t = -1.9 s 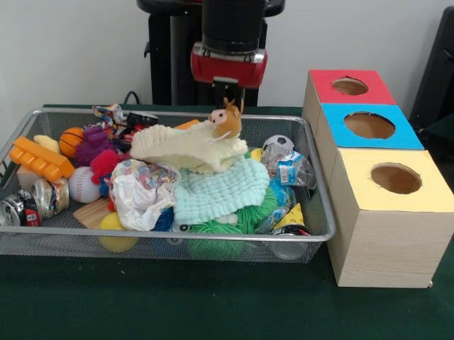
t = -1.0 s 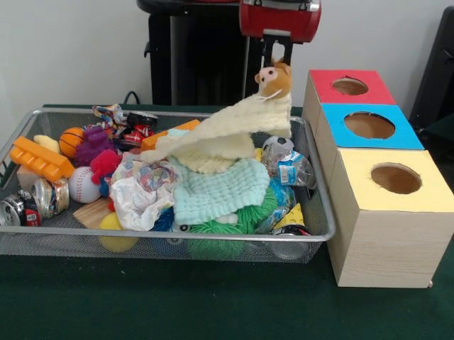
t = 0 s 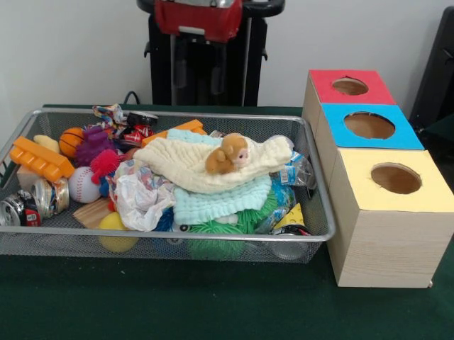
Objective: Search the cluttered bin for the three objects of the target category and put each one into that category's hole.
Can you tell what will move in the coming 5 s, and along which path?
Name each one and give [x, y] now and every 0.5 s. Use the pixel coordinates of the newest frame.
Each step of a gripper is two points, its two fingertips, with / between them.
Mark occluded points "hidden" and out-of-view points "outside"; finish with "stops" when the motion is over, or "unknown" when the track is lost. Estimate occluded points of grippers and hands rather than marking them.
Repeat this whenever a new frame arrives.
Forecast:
brown plush monkey: [228, 154] [233, 153] [237, 152] [237, 152] [237, 152] [237, 152] [237, 152] [237, 152] [237, 152] [243, 153] [242, 153]
gripper: [214, 90]/[186, 85] [180, 90]/[153, 84] [212, 92]/[183, 87] [223, 103]/[195, 98] [208, 122]/[181, 116] [232, 121]/[204, 115] [261, 119]/[233, 114] [236, 128]/[209, 123] [222, 137]/[196, 131] [229, 140]/[203, 134] [246, 139]/[219, 134]

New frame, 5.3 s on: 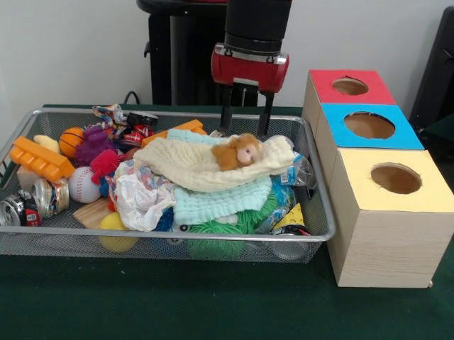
gripper: [253, 132]/[226, 127] [253, 122]/[225, 117] [253, 122]/[225, 117] [251, 128]/[224, 123] [249, 136]/[223, 131] [245, 140]/[219, 135] [243, 140]/[218, 135] [242, 141]/[217, 136] [241, 144]/[215, 139] [236, 149]/[212, 144] [227, 148]/[221, 146]

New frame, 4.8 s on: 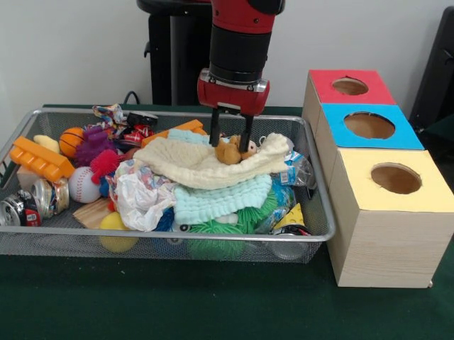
gripper: [234, 149]/[215, 145] [225, 147]/[225, 147] [226, 145]/[226, 145] [233, 131]/[233, 131] [235, 121]/[235, 121] [245, 123]/[218, 119] [244, 126]/[218, 121] [240, 137]/[214, 132] [228, 148]/[203, 143] stops

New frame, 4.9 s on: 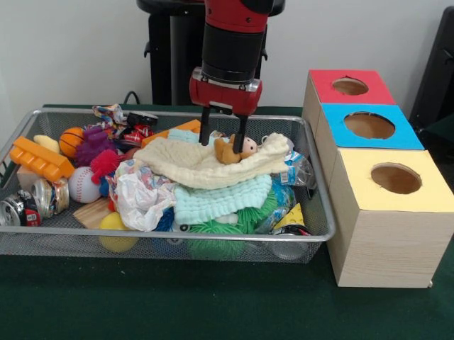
brown plush monkey: [235, 149] [236, 149] [239, 149] [241, 149] [241, 149] [259, 127] [268, 102] [273, 89] [298, 73] [342, 54] [359, 37]
gripper: [228, 149]/[204, 144] [230, 150]/[205, 144] [239, 152]/[214, 147] [236, 152]/[221, 149] [229, 151]/[229, 151] [239, 136]/[239, 136] [253, 98]/[253, 98] [253, 85]/[253, 85] [274, 69]/[274, 69] [321, 52]/[321, 52] [347, 30]/[347, 30]

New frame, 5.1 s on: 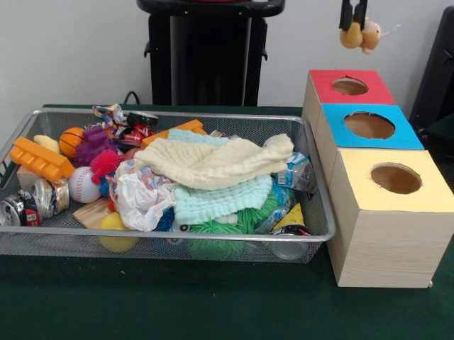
brown plush monkey: [360, 35] [348, 35] [350, 33] [358, 38] [350, 54] [344, 63] [346, 68] [353, 67] stops
gripper: [347, 29]/[347, 29] [335, 29]/[335, 29] [337, 28]/[337, 28] [348, 29]/[348, 29] [341, 46]/[341, 46] [331, 58]/[331, 58] [332, 62]/[332, 62] [345, 61]/[345, 61] [346, 61]/[346, 61] [340, 62]/[340, 62] [340, 62]/[340, 62]

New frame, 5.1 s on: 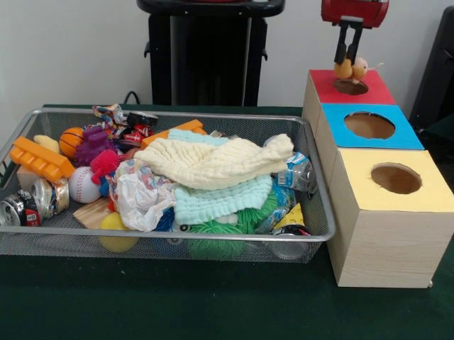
brown plush monkey: [351, 69] [351, 74] [350, 80] stops
gripper: [340, 62]/[340, 62] [344, 63]/[335, 62] [351, 64]/[328, 61] [353, 63]/[329, 60] [352, 58]/[329, 54] [356, 51]/[333, 47] [355, 49]/[341, 47] [347, 48]/[347, 48] [346, 48]/[346, 48] [347, 49]/[347, 49] [343, 59]/[343, 59]

